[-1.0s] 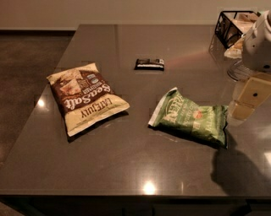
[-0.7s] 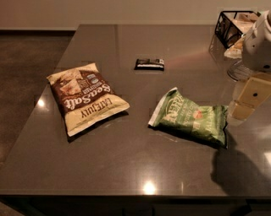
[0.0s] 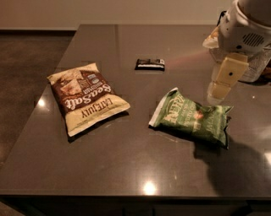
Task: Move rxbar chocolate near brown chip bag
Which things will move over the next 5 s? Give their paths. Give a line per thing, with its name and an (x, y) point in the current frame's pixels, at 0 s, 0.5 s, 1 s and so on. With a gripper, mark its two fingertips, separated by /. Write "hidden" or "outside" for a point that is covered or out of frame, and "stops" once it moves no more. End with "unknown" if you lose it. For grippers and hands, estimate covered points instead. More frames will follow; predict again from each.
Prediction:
robot gripper: (213, 102)/(205, 45) (190, 91)/(185, 42) (167, 81)/(164, 40) (150, 74)/(150, 40) (145, 74)/(148, 44) (145, 74)/(150, 45) (144, 74)/(150, 46) (143, 74)/(149, 48) (144, 74)/(149, 51) (146, 70)/(149, 57) (144, 65)/(145, 56)

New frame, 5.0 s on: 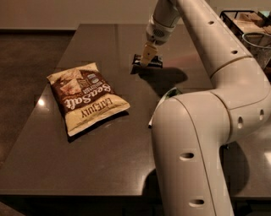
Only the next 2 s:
black chocolate RXBAR: (147, 61) (138, 65) (129, 73) (119, 79) (115, 79)
robot gripper: (144, 65)/(145, 56) (135, 69)/(136, 60) (125, 77)/(126, 67) (115, 84)/(116, 73) (111, 84)/(112, 73)

